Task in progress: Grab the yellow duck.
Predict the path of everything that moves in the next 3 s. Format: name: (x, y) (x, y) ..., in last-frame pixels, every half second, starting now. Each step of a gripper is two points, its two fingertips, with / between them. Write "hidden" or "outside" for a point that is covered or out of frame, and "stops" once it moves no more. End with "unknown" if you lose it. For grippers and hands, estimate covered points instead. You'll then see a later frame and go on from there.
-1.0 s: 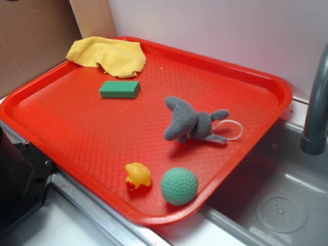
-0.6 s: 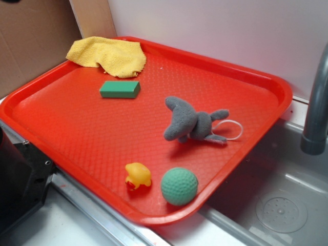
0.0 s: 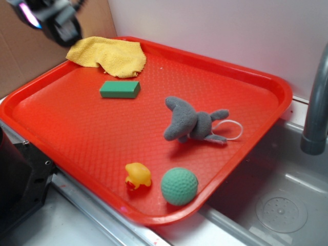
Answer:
yellow rubber duck: (138, 176) (138, 176) (138, 176) (138, 176) hidden (125, 155) (93, 66)
green dimpled ball: (179, 186) (179, 186) (179, 186) (179, 186) (179, 185) (176, 178) (174, 171)
robot's right gripper: (45, 22)/(70, 31) (84, 83)/(107, 100) (99, 124)/(122, 150) (119, 153)/(141, 184) (131, 165)/(150, 192) (124, 153)/(138, 173) (86, 62)/(105, 71)

